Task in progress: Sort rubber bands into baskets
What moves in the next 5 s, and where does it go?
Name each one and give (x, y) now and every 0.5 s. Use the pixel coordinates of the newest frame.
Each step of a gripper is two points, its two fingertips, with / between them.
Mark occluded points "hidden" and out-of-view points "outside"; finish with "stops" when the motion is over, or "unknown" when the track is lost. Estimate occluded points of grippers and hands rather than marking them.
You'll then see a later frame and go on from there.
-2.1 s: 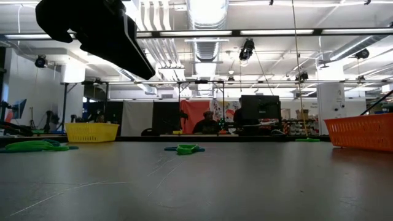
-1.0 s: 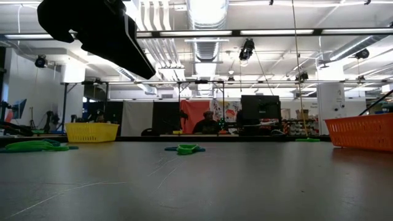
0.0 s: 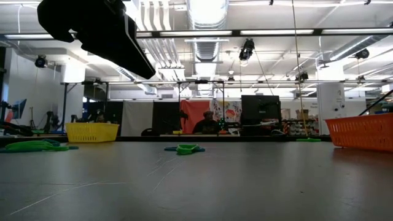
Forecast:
black rubber band: hidden hidden hidden (369, 147) (329, 151) (294, 154) (288, 154) (288, 154) (288, 154) (287, 152) (281, 150)
left gripper: (148, 79)/(155, 73) (148, 79)/(155, 73) (146, 79)/(153, 73) (140, 79)/(148, 74) (129, 76)/(136, 71) (150, 77)/(155, 73) (212, 85)/(217, 79) (274, 102)/(279, 95) (292, 146)/(297, 140) (274, 158)/(280, 152) (274, 156)/(279, 151)
right gripper: outside outside outside (338, 141)/(333, 136) (276, 133)/(272, 129) (265, 133)/(259, 129) (311, 102)/(305, 98) (356, 67)/(350, 64) (355, 51)/(349, 48) (343, 51)/(338, 48) (340, 49)/(335, 46)

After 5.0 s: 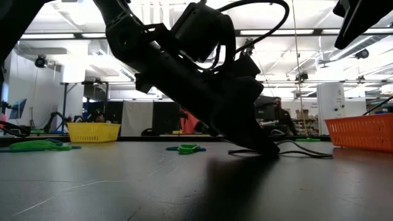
black rubber band: (281, 150) (249, 95) (144, 81) (107, 106) (95, 121) hidden hidden hidden hidden hidden hidden
left gripper: (274, 156)/(279, 151) (237, 83)/(241, 79) (150, 68)/(152, 65) (103, 98)/(106, 98) (93, 122)/(97, 122) (92, 128)/(99, 128) (95, 127)/(103, 126) (109, 96)/(117, 93) (124, 66)/(130, 59) (130, 46)/(134, 39) (130, 33)/(131, 27)
right gripper: (340, 49)/(335, 46) (331, 48)/(326, 44) (297, 49)/(293, 45) (275, 59)/(271, 54) (271, 57)/(267, 53) (269, 51)/(266, 47) (268, 49)/(264, 45) (266, 65)/(261, 61) (264, 81)/(258, 76) outside outside

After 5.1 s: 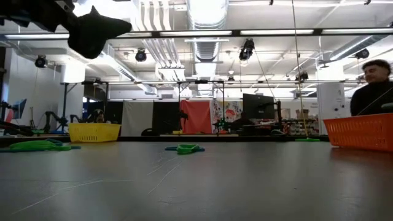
black rubber band: hidden hidden hidden hidden hidden (267, 141) (204, 140) (180, 112) (217, 41) (224, 82) (231, 123)
blue rubber band: hidden hidden hidden hidden hidden (308, 160) (214, 162) (165, 164) (184, 165) stops
left gripper: (130, 30)/(131, 25) (154, 33)/(155, 26) (154, 37)/(155, 31) (152, 43)/(154, 37) (145, 60)/(148, 54) (124, 94)/(127, 89) (127, 92)/(130, 86) (127, 95)/(129, 89) (120, 106)/(123, 101) (151, 102)/(158, 95) (182, 99)/(193, 89)
right gripper: outside outside outside outside (357, 129)/(353, 124) (222, 103)/(219, 99) (213, 105)/(210, 101) (208, 106)/(204, 103) outside outside outside

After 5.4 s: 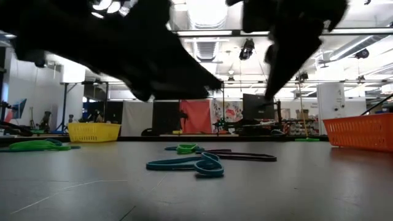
black rubber band: (236, 155) (236, 155) (225, 155) (193, 72) (106, 79) (92, 120) hidden hidden hidden hidden hidden
left gripper: (208, 96)/(221, 85) (222, 161)/(241, 152) (226, 156)/(230, 152) (193, 55)/(196, 53) (109, 66)/(112, 66) (90, 115)/(93, 115) (94, 131)/(98, 131) (91, 131)/(102, 131) (98, 112)/(111, 111) (124, 69)/(129, 64) (144, 60)/(143, 45)
right gripper: (269, 103)/(265, 98) (351, 77)/(323, 87) (350, 76)/(322, 85) (339, 66)/(313, 80) (295, 62)/(290, 57) (341, 30)/(298, 47) (269, 39)/(263, 35) (258, 46)/(253, 42) (240, 51)/(235, 46) (212, 78)/(208, 73) (200, 144)/(195, 138)

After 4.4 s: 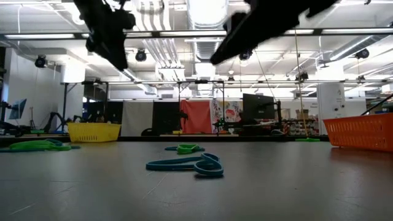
blue rubber band: (185, 165) (185, 165) (186, 164) (223, 142) (280, 103) (322, 87) (355, 96) hidden hidden hidden hidden
left gripper: (120, 71)/(127, 68) (140, 62)/(141, 49) (150, 77)/(153, 65) (152, 94)/(156, 87) (154, 96)/(157, 90) (155, 96)/(158, 90) (156, 94)/(159, 88) (159, 87)/(163, 81) (151, 73)/(155, 67) (102, 37)/(106, 32) (71, 45)/(74, 39)
right gripper: (214, 64)/(211, 60) (202, 131)/(198, 125) (195, 161)/(191, 157) (217, 129)/(213, 125) (262, 82)/(258, 78) (307, 71)/(303, 68) (351, 88)/(348, 85) (385, 120)/(380, 117) (370, 105)/(360, 101) (288, 83)/(281, 78) (224, 98)/(218, 92)

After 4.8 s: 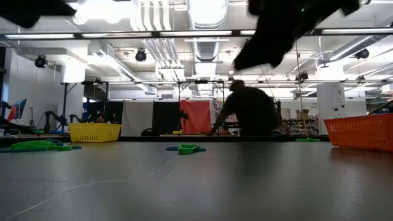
blue rubber band: (185, 149) (185, 149) (185, 149) (184, 149) (190, 146) (217, 131) (252, 91) (312, 70) (373, 92) (376, 114) hidden
left gripper: (72, 15)/(76, 10) (68, 89)/(71, 83) (68, 92)/(72, 86) (72, 87)/(76, 80) (77, 79)/(80, 72) (84, 66)/(87, 60) (97, 69)/(100, 62) (108, 66)/(111, 60) (111, 56)/(114, 49) (115, 62)/(117, 56) (121, 61)/(125, 55)
right gripper: (238, 70)/(234, 63) (203, 141)/(195, 136) (206, 145)/(199, 143) (203, 147)/(198, 145) (203, 140)/(199, 138) (215, 116)/(211, 113) (242, 77)/(238, 73) (295, 59)/(291, 56) (355, 89)/(351, 87) (371, 123)/(365, 121) (373, 125)/(365, 122)

